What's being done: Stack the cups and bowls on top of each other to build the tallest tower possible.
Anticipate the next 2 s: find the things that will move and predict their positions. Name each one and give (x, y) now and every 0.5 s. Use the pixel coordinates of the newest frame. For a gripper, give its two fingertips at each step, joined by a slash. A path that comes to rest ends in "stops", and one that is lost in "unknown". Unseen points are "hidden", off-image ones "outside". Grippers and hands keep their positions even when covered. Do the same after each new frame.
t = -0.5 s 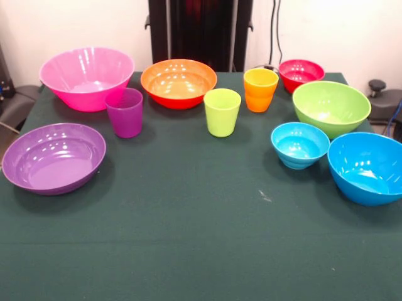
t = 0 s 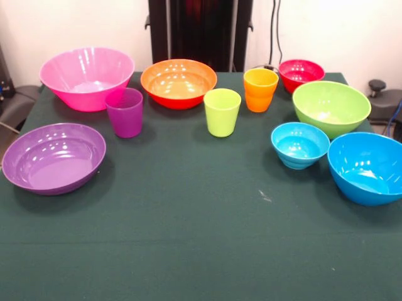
gripper: outside outside outside (278, 11)/(262, 14) (269, 44)/(254, 47)

